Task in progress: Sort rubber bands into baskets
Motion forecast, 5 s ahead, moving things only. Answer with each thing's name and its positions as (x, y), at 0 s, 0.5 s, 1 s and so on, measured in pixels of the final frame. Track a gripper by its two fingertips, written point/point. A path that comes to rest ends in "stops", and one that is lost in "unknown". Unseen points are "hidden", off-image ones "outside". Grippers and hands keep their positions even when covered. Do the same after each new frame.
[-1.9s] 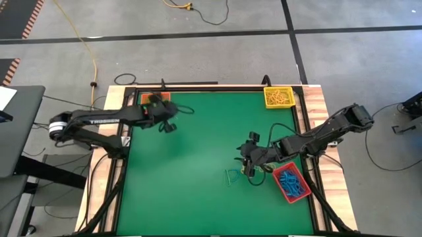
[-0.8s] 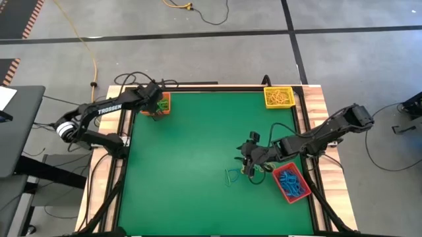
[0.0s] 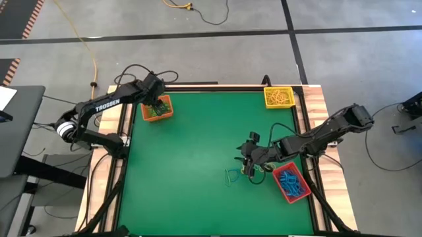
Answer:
robot's left gripper: (155, 98)/(160, 103) (183, 121)/(185, 128) (210, 155)/(208, 163) (223, 167)/(221, 175) (228, 169)/(226, 177) (227, 170)/(226, 174) (228, 167)/(227, 170) (227, 160)/(226, 167) (230, 158)/(229, 166) (230, 161)/(230, 168) (230, 163)/(230, 169)

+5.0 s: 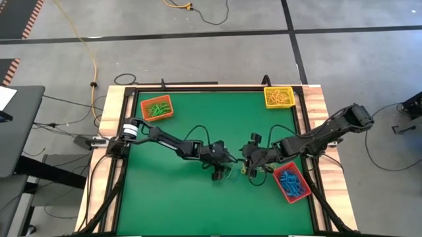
robot's left gripper: (230, 163)/(230, 169) (229, 166)/(229, 166) (226, 158)/(226, 158) (220, 164)/(220, 169) (219, 165)/(218, 175) (222, 166)/(222, 171) (217, 163)/(217, 163) (206, 145)/(206, 145) (186, 123)/(186, 123) (167, 107)/(167, 107) (155, 108)/(155, 108)

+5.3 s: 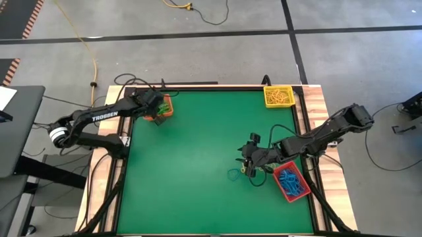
blue rubber band: (233, 175) (233, 175) (233, 175) (233, 175) (233, 175) (233, 175) hidden hidden (281, 181) (282, 180) (284, 180)
robot's left gripper: (156, 107)/(156, 108) (158, 103)/(162, 107) (182, 119)/(184, 124) (201, 143)/(201, 149) (207, 155)/(207, 162) (209, 155)/(209, 162) (210, 158)/(209, 166) stops
robot's right gripper: (236, 159)/(238, 150) (236, 159)/(238, 150) (236, 163)/(237, 154) (233, 172)/(233, 163) (230, 172)/(230, 166) (228, 171)/(228, 171) (235, 172)/(235, 172) (258, 169)/(258, 169) (284, 172)/(284, 172) (290, 180)/(290, 180) (290, 178)/(292, 174)

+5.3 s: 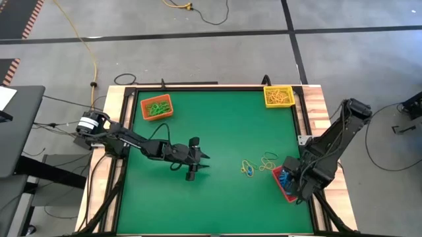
yellow rubber band: (247, 168) (247, 168) (247, 168) (247, 168) hidden hidden (247, 140) (256, 128) (267, 113) (278, 97) (279, 98)
curled blue rubber band: (249, 170) (249, 170) (249, 170) hidden hidden hidden (224, 161) stops
robot's right gripper: (289, 175)/(294, 167) (268, 162)/(272, 153) (250, 170)/(253, 161) (244, 174)/(246, 166) (239, 174)/(239, 173) (232, 166)/(232, 166) (244, 143)/(244, 143) (257, 122)/(258, 121) (270, 100)/(270, 100) (273, 86)/(273, 86) (276, 90)/(277, 89)

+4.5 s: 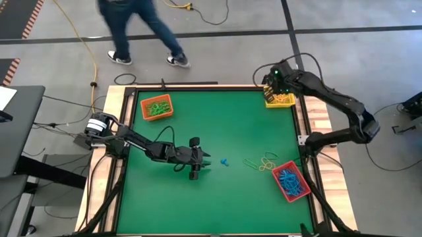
curled blue rubber band: (224, 162) (224, 162) (224, 162) (224, 162) (224, 162) (224, 162) (224, 162) (224, 162) (224, 162) (235, 165) (245, 169)
robot's right gripper: (273, 86)/(273, 86) (276, 90)/(277, 89) (274, 93)/(277, 91) (271, 95)/(279, 91) (272, 103)/(279, 100) (265, 114)/(271, 109) (256, 135)/(260, 128) (242, 162)/(243, 153) (226, 168)/(227, 159) (224, 165)/(225, 161) (233, 169)/(233, 169)

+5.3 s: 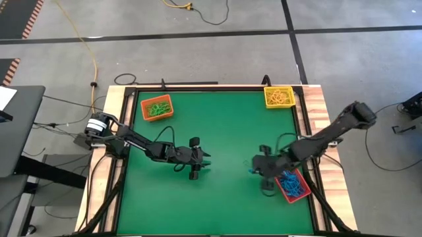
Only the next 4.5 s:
curled blue rubber band: (252, 171) (265, 174) (277, 177) (285, 178) hidden hidden (287, 180) stops
robot's right gripper: (253, 173)/(253, 173) (286, 181)/(286, 181) (295, 181)/(296, 178) (293, 184)/(297, 177) (280, 174)/(284, 166) (257, 170)/(260, 161) (250, 170)/(253, 161) (249, 169)/(252, 161) (250, 165)/(250, 164) (239, 171)/(239, 171)

